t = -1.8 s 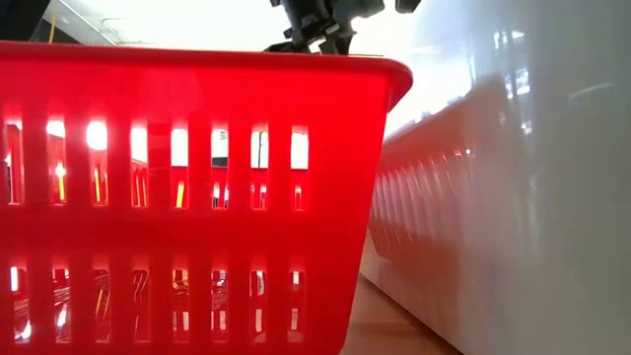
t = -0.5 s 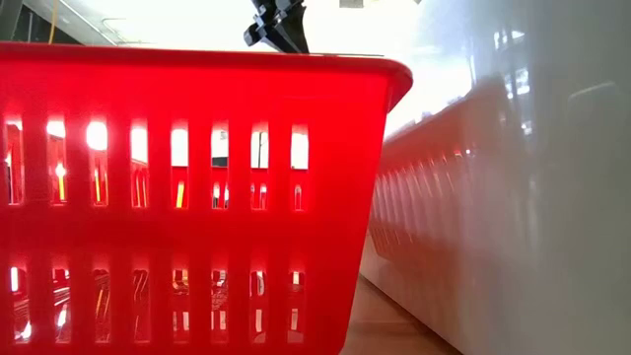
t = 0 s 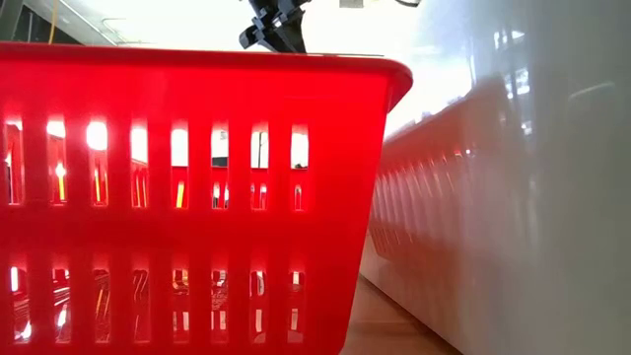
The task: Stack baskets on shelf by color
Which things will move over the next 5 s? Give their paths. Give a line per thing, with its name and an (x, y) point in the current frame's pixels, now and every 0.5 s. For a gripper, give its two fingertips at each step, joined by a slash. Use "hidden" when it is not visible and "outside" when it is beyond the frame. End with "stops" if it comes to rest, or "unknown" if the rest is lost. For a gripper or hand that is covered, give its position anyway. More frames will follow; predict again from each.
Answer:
robot's left gripper: (297, 64)/(304, 61) (296, 64)/(304, 61) (296, 64)/(304, 61) (297, 64)/(305, 60) (297, 64)/(305, 60) (295, 65)/(301, 60) (275, 68)/(278, 63) (267, 83)/(267, 78) (256, 75)/(254, 68) (226, 67)/(226, 58) (189, 50)/(187, 40)
robot's right gripper: (460, 125)/(460, 125) (463, 161)/(463, 161) (464, 185)/(464, 185) (461, 190)/(461, 190) (463, 189)/(460, 185) (470, 157)/(467, 155) (460, 99)/(463, 106) (476, 84)/(483, 94) (514, 122)/(524, 134) (565, 117)/(573, 132) (562, 131)/(569, 145)

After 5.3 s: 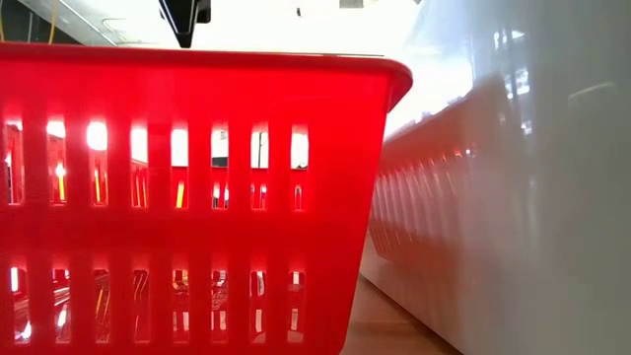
gray plastic bin: (513, 168) (519, 174) (505, 149) (497, 104) (489, 62) (435, 52) (406, 59) (387, 73) (378, 102) (377, 130) (379, 142)
robot's left gripper: (186, 48)/(184, 36) (186, 48)/(184, 37) (190, 49)/(186, 39) (203, 59)/(199, 50) (230, 64)/(227, 60) (252, 52)/(251, 51) (254, 58)/(254, 57) stops
robot's right gripper: (579, 185)/(588, 197) (604, 249)/(613, 257) (590, 248)/(591, 249) (596, 185)/(596, 185) (515, 122)/(515, 122) (453, 92)/(453, 92) (425, 75)/(425, 75) (408, 85)/(408, 85) (396, 121)/(396, 121) (397, 140)/(397, 140) (395, 151)/(395, 151)

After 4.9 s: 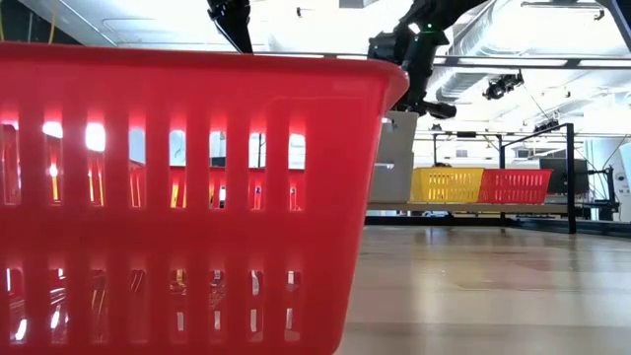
gray plastic bin: (378, 141) (383, 148) (384, 149) (385, 152) (385, 158) (385, 164) (385, 166) (385, 166) (383, 167) stops
robot's left gripper: (251, 61)/(251, 59) (249, 62)/(250, 60) (249, 62)/(250, 60) (249, 62)/(250, 60) (249, 62)/(249, 60) (244, 64)/(244, 62) (244, 64)/(244, 62) (243, 64)/(243, 63) (245, 63)/(245, 63) (239, 65)/(240, 64) (188, 81)/(193, 78)
robot's right gripper: (395, 151)/(395, 151) (401, 155)/(401, 155) (398, 154)/(398, 154) (398, 154)/(399, 154) (392, 152)/(400, 155) (390, 135)/(397, 138) (372, 117)/(379, 121) (363, 149)/(370, 151) (352, 158)/(359, 160) (347, 141)/(355, 144) (356, 106)/(362, 109)

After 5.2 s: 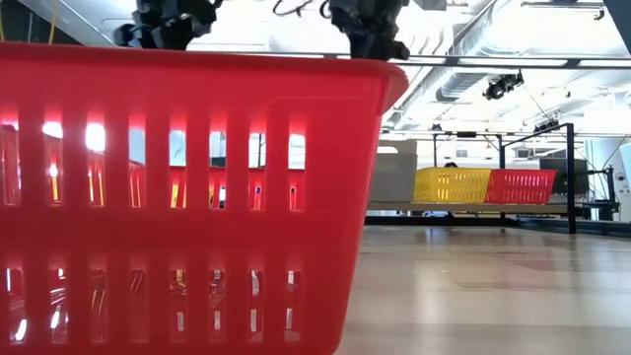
yellow slotted basket: (123, 222) (123, 222) (123, 222) (134, 206) (161, 166) (187, 125) (251, 35) (281, 61) (291, 65) (301, 69) (311, 73)
robot's left gripper: (168, 85)/(176, 83) (137, 129)/(149, 128) (104, 173)/(119, 173) (91, 205)/(104, 205) (98, 210)/(98, 210) (176, 152)/(176, 152) (242, 73)/(242, 73) (267, 91)/(267, 91) (266, 93)/(267, 93) (276, 87)/(276, 87) (286, 81)/(287, 80)
robot's right gripper: (355, 92)/(360, 95) (362, 76)/(364, 80) (361, 76)/(364, 80) (360, 74)/(364, 78) (335, 43)/(339, 50) outside/(331, 4) outside outside/(284, 6) (299, 66)/(296, 69) (306, 74)/(304, 76) (318, 85)/(318, 85)

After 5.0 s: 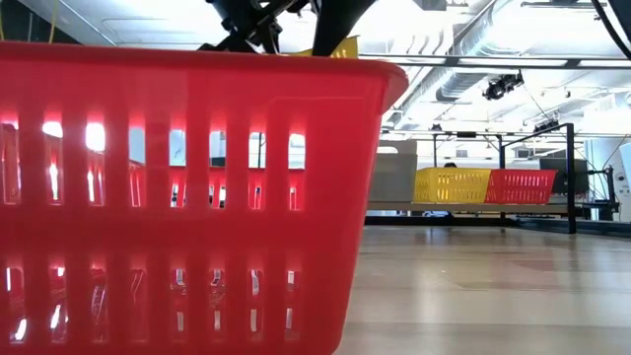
yellow slotted basket: (311, 73) (323, 73) (352, 58) (385, 39) (433, 43) (444, 89) (444, 118) (444, 138) (443, 152) (443, 156) (444, 168)
robot's left gripper: (286, 81)/(287, 80) (281, 86)/(293, 76) (277, 100)/(287, 90) (275, 101)/(283, 93) (276, 100)/(283, 92) stops
robot's right gripper: (318, 85)/(318, 85) (323, 84)/(323, 84) (342, 78)/(342, 78) (365, 34)/(365, 34) (420, 32)/(420, 32) (440, 85)/(440, 85) (453, 125)/(453, 125) (457, 136)/(457, 136) (449, 157)/(449, 157) (450, 157)/(450, 157) (451, 166)/(448, 165)

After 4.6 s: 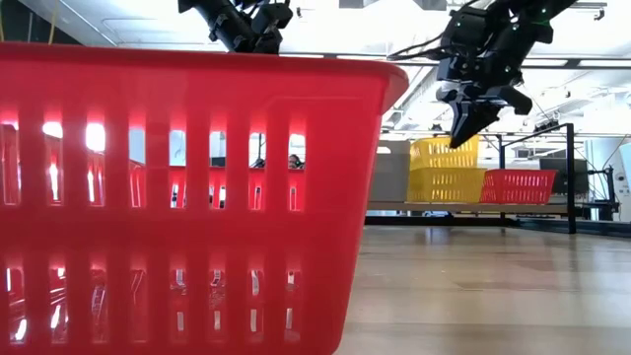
yellow slotted basket: (444, 156) (444, 171) (445, 180) stops
robot's left gripper: (279, 99)/(287, 90) (279, 99)/(287, 90) (277, 101)/(284, 92) (238, 134)/(247, 130) (242, 154)/(252, 150) (242, 191)/(253, 188) (245, 207)/(257, 204) (252, 206)/(253, 206) (252, 152)/(253, 152) (274, 95)/(274, 95) (277, 90)/(278, 90)
robot's right gripper: (449, 157)/(449, 157) (452, 166)/(448, 165) (458, 141)/(456, 140) (442, 112)/(445, 115) (420, 85)/(426, 92) (422, 80)/(428, 86) (424, 81)/(427, 86) (397, 53)/(396, 55) (370, 34)/(366, 33) (327, 43)/(325, 40) (308, 83)/(308, 79)

